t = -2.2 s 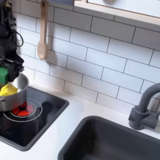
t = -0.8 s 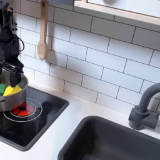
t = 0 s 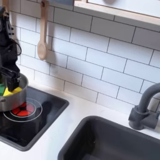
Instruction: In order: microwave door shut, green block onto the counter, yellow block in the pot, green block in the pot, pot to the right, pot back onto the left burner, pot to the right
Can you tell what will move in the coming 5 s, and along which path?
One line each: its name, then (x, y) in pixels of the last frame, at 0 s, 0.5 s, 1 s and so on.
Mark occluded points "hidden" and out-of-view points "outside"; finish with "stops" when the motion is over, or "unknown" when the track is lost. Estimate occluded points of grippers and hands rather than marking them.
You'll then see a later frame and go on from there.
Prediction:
silver pot: (3, 90) (3, 90) (4, 91) (8, 94) (17, 98) (27, 103) (39, 109) (51, 115) (53, 117) (52, 118) (51, 119)
green block: (0, 91) (0, 91) (0, 92) (1, 94) (8, 98) (19, 103) (30, 108) (41, 113) (43, 115) (42, 117) (41, 118)
yellow block: (12, 92) (12, 92) (13, 92) (16, 94) (25, 98) (35, 103) (47, 109) (58, 116) (60, 117) stops
gripper: (4, 80) (3, 81) (9, 89) (15, 92) (25, 96) (35, 102) (50, 109) (59, 115) (61, 117) (60, 118) (60, 109)

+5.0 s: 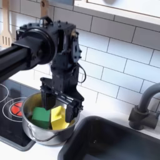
silver pot: (51, 119) (51, 119) (51, 119) (51, 119) (50, 118) (39, 114) (29, 109) (22, 103) (15, 99) (9, 97) (6, 96)
green block: (41, 118) (41, 118) (41, 118) (41, 118) (40, 118) (30, 116) (20, 111) (14, 105) (7, 101) (2, 99) hidden
yellow block: (60, 118) (60, 118) (60, 118) (60, 118) (60, 118) (50, 115) (41, 109) (35, 103) (28, 99) (22, 96) (17, 95)
gripper: (60, 109) (52, 103) (46, 103) (42, 104) (39, 106) (31, 103) (21, 98) (15, 93) (8, 90) outside outside

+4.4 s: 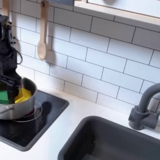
silver pot: (10, 97) (6, 96) (3, 95) (0, 94) stops
yellow block: (22, 97) (18, 95) (13, 94) (9, 92) stops
gripper: (2, 87) outside outside outside outside outside (15, 67) (33, 74) (51, 65) (64, 39) (75, 17)

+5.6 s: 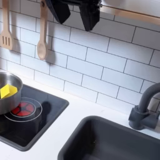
gripper: (79, 14) (87, 9) (90, 0) outside outside outside outside outside outside outside outside

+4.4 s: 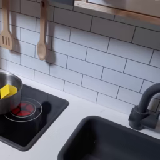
gripper: outside outside (64, 18) (36, 36) (16, 48) (1, 80) outside outside outside (3, 75) (3, 79)

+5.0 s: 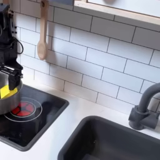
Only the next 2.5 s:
silver pot: (0, 94) (4, 96) (8, 99) (14, 105) (20, 111) (25, 116)
green block: hidden hidden (2, 100) (7, 106) (12, 111) (17, 117)
yellow block: (9, 92) (11, 96) (14, 100) (20, 105) (27, 111) (33, 116)
gripper: (3, 79) (3, 88) (14, 92) (25, 98) (27, 106) (34, 112)

